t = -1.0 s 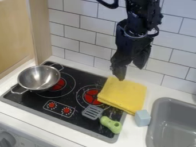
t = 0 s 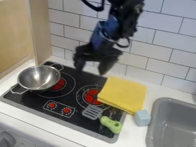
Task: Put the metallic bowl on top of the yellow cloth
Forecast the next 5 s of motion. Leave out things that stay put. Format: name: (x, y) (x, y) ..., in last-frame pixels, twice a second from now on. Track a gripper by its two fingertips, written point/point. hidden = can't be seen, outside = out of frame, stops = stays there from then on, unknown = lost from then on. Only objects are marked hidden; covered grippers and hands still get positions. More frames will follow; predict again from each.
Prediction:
metallic bowl with handles: (39, 79) (39, 79) (39, 79) (39, 79) (38, 79) (36, 80) (34, 80) (53, 72) (74, 68) (97, 68) (110, 76)
black robot gripper: (78, 72)/(101, 75) (53, 70)/(79, 75) (42, 73)/(67, 78) (42, 79)/(65, 85) (43, 83)/(62, 89) (46, 84)/(58, 88) (49, 85)/(54, 87) (69, 78)/(73, 80) (89, 74)/(93, 76) (110, 76)/(114, 78) (123, 84)/(127, 88)

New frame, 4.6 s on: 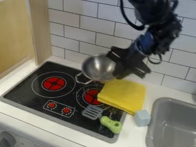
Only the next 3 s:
metallic bowl with handles: (101, 68) (113, 78) (120, 84) stops
black robot gripper: (115, 76)/(119, 79) (125, 86)/(129, 90) (130, 92)/(137, 98) (125, 90)/(140, 103) (126, 87)/(145, 103) (130, 79)/(153, 93) (134, 70)/(162, 80)

